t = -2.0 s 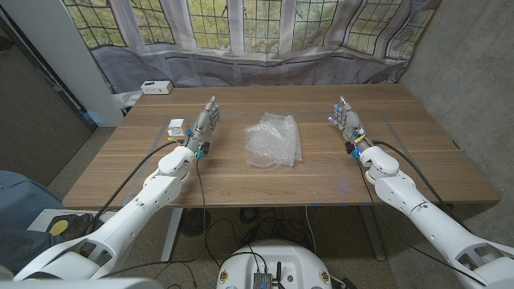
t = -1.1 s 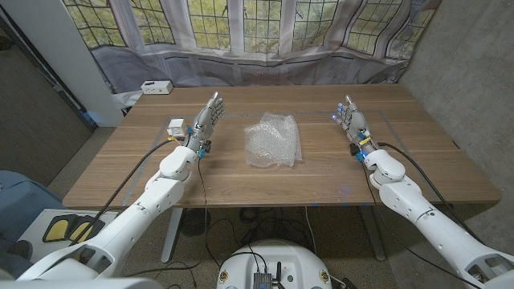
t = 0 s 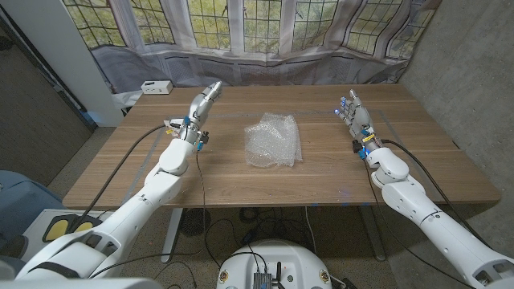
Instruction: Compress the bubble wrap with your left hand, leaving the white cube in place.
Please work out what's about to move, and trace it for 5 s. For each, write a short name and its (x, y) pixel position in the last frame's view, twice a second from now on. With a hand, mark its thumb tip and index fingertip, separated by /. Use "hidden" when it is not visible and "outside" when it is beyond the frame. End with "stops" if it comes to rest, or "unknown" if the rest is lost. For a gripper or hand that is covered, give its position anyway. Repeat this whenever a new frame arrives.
left robot hand: (220, 82)/(219, 83) (228, 83)/(224, 78) (236, 84)/(230, 75) (246, 89)/(237, 76) (256, 93)/(245, 77) (265, 98)/(253, 78) (274, 106)/(262, 84) (280, 115)/(269, 89) (283, 123)/(272, 96) (286, 127)/(278, 100) (289, 131)/(281, 105)
right robot hand: (352, 90)/(343, 99) (349, 92)/(345, 98) (353, 92)/(348, 98) (356, 92)/(349, 98) (359, 92)/(351, 99) (361, 93)/(353, 99) (362, 94)/(354, 100) (363, 96)/(355, 102) (365, 98)/(357, 104) (366, 99)/(358, 105) (367, 101)/(359, 107)

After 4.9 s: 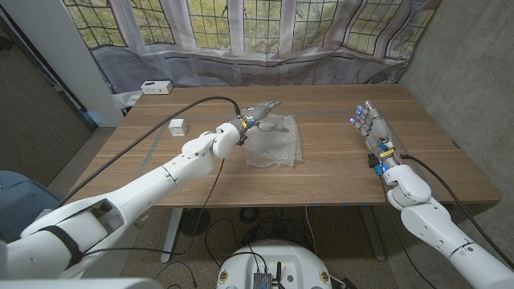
clear bubble wrap: (273, 141) (273, 141) (273, 141) (273, 142) (274, 143) (272, 140) (269, 137) (267, 135) (265, 135) (263, 133) (261, 126)
left robot hand: (288, 130)/(280, 104) (289, 134)/(282, 108) (291, 139)/(284, 113) (291, 143)/(286, 118) (289, 146)/(287, 122) (284, 144)/(287, 124) (279, 140)/(285, 127) (275, 138)/(281, 129) (271, 137)/(277, 129) (268, 133)/(274, 125) (266, 125)/(272, 116)

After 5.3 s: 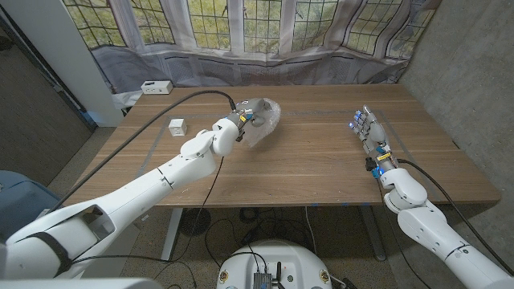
left robot hand: (264, 120)/(270, 111) (263, 114)/(269, 103) (264, 114)/(270, 104) (265, 114)/(271, 105) (267, 114)/(274, 104) (269, 114)/(275, 103) (271, 114)/(275, 101) (269, 114)/(275, 102) (268, 114)/(275, 104) stops

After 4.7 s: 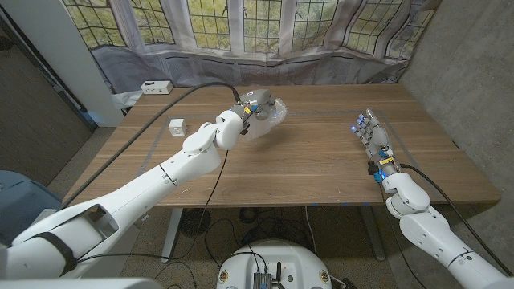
clear bubble wrap: (263, 117) (265, 120) (265, 122) (264, 125) (263, 131) (262, 136) (263, 139) (265, 142) stops
left robot hand: (268, 114)/(275, 106) (270, 116)/(276, 107) (272, 117)/(277, 107) (274, 119)/(276, 108) (273, 123)/(276, 111) (272, 128)/(274, 116) (273, 132)/(275, 119) (274, 135)/(276, 122) (276, 136)/(276, 121) (278, 133)/(275, 113) (283, 123)/(275, 107)

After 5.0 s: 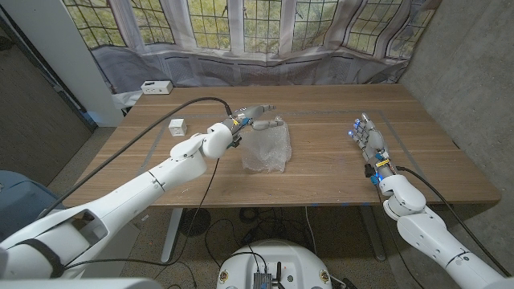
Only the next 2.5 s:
left robot hand: (283, 123)/(275, 107) (276, 109)/(267, 97) (262, 96)/(256, 92) (247, 91)/(248, 94) (235, 93)/(239, 98) (229, 95)/(233, 100)

